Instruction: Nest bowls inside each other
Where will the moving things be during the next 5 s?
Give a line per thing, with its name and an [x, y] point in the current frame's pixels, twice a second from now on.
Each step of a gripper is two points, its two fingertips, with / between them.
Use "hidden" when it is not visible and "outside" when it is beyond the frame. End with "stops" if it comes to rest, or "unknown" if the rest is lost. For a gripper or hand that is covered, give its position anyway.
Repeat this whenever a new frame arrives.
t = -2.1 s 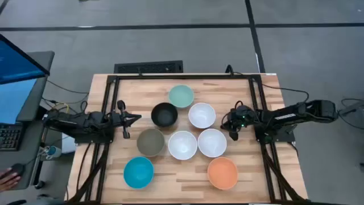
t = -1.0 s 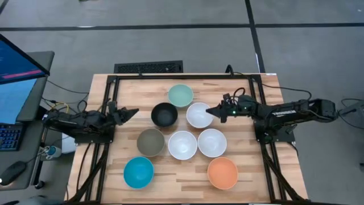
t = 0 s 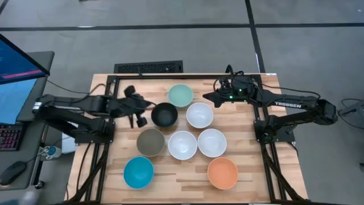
white bowl: [200, 115] [200, 115] [200, 115] [200, 115] [200, 115] [198, 118] [193, 126] [187, 134] [182, 142] stops
robot's left gripper: [151, 104]/[151, 104] [157, 105]/[157, 105] [159, 108]/[160, 108] [156, 112]/[156, 112] [150, 111]/[150, 111] [148, 107]/[148, 108] [145, 106]/[145, 107] [139, 106]/[140, 107] [132, 106]/[132, 107] [135, 105]/[135, 105] [137, 105]/[137, 105]
robot's right gripper: [202, 96]/[203, 95] [202, 95]/[203, 95] [217, 105]/[217, 105] [211, 107]/[216, 106] [205, 114]/[212, 113] [205, 115]/[205, 115] [201, 115]/[201, 115] [191, 131]/[191, 131] [193, 138]/[193, 138] [192, 136]/[194, 135] [191, 138]/[196, 135]

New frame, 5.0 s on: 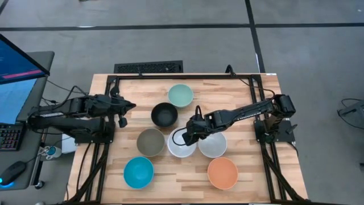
mint green bowl: [181, 96] [181, 96] [181, 96] [181, 96] [181, 96] [181, 96] [179, 95] [181, 101] [185, 120] [182, 142] [182, 145]
robot's left gripper: [137, 105]/[137, 105] [144, 108]/[144, 108] [144, 105]/[144, 106] [147, 109]/[147, 110] stops
robot's right gripper: [191, 138]/[196, 135] [194, 136]/[194, 136] [194, 137]/[197, 135] [191, 131]/[198, 127] [193, 102]/[200, 100] [189, 98]/[196, 98] [188, 97]/[192, 97] [187, 92]/[187, 92] [197, 116]/[197, 116] [193, 136]/[194, 135] [186, 130]/[194, 126]

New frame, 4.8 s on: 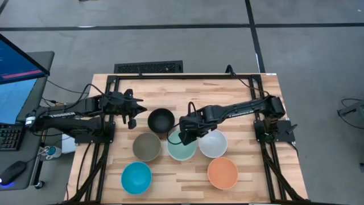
black bowl: [161, 121] [161, 121] [161, 121] [161, 121] [161, 121] [160, 121] [168, 128] [179, 138] [184, 141] stops
robot's left gripper: [147, 109]/[147, 109] [149, 115]/[149, 116] [152, 117]/[152, 118] [151, 108]/[153, 114] [151, 112]/[153, 117] [157, 108]/[157, 108] [165, 112]/[165, 112] [180, 123]/[180, 123] [182, 129]/[182, 129] [180, 130]/[181, 133] [177, 115]/[179, 122]
robot's right gripper: [191, 138]/[196, 135] [185, 113]/[193, 109] [191, 105]/[198, 100] [194, 97]/[201, 93] [195, 96]/[202, 91] [197, 97]/[204, 92] [208, 90]/[216, 85] [218, 78]/[226, 75] [221, 78]/[229, 73] [222, 80]/[229, 75] [224, 90]/[230, 85]

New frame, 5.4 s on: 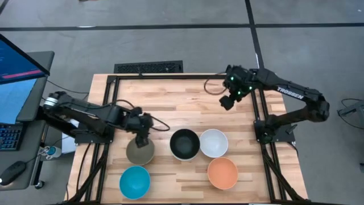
olive gray bowl: [140, 150] [140, 150] [139, 150] [146, 145] [169, 135] [183, 144] [185, 142] [185, 140] [185, 138] stops
white bowl: [214, 143] [214, 143] [214, 143] [214, 143] [214, 143] [214, 143] [214, 143] [214, 143] [214, 143] [214, 142] [209, 125]
robot's left gripper: [148, 126]/[150, 133] [135, 135]/[135, 142] [136, 138]/[136, 144] [143, 129]/[143, 129] [168, 121]/[168, 121] [183, 131]/[183, 131] [185, 127]/[185, 128] [180, 123]/[181, 129] [184, 113]/[185, 120] [172, 111]/[174, 118] [142, 134]/[144, 140]
robot's right gripper: [221, 106]/[226, 102] [217, 111]/[223, 107] [216, 114]/[222, 110] [218, 116]/[225, 111] [222, 127]/[229, 122] [221, 130]/[227, 125] [221, 132]/[227, 126] [221, 134]/[227, 129] [221, 140]/[227, 136] [222, 136]/[222, 136] [219, 119]/[219, 119]

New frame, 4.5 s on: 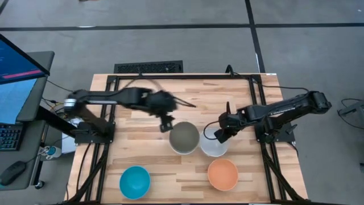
white bowl: [214, 142] [209, 125] [189, 135] [184, 139] [184, 142] stops
blue bowl: [135, 182] [135, 182] [135, 182] [135, 182] [135, 182] [136, 186] [137, 190] [138, 194] [138, 195] [137, 193] [147, 170]
robot's left gripper: [172, 111]/[174, 118] [142, 134]/[144, 140] [130, 145]/[132, 152] [133, 156]/[135, 163] [131, 156]/[134, 163] [128, 158]/[131, 164] [129, 169]/[131, 176] [130, 175]/[131, 182] [129, 177]/[132, 187] [134, 178]/[135, 182] [138, 157]/[138, 157]
robot's right gripper: [222, 136]/[222, 136] [219, 119]/[219, 119] [198, 127]/[199, 126] [194, 131]/[195, 129] [193, 132]/[194, 129] [200, 124]/[201, 121] [199, 112]/[201, 110] [200, 112]/[201, 110] [201, 111]/[203, 109] [205, 111]/[206, 108] [211, 102]/[212, 100]

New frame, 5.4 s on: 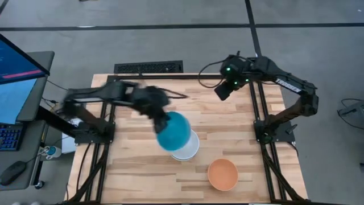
blue bowl: [173, 131] [181, 144] [183, 146] [180, 144] [183, 143] stops
orange bowl: [223, 174] [223, 174] [223, 174] [223, 174] [223, 174] [223, 174] [223, 174] [222, 173] [221, 172] [215, 154] [196, 132]
robot's left gripper: [169, 119]/[169, 119] [179, 131]/[179, 131] [180, 134]/[180, 134] [176, 133]/[176, 133] [183, 126]/[183, 129] [180, 129]/[180, 134] [183, 128]/[183, 134] [178, 116]/[179, 121] [169, 109]/[170, 115] [146, 118]/[148, 122] [140, 114]/[142, 118]
robot's right gripper: [222, 90]/[223, 88] [239, 100]/[241, 99] [234, 128]/[235, 127] [235, 145]/[236, 144] [232, 156]/[234, 154] [231, 160]/[237, 155] [231, 166]/[236, 161] [229, 172]/[234, 167] [231, 168]/[232, 167] [230, 149]/[230, 149] [203, 126]/[204, 126]

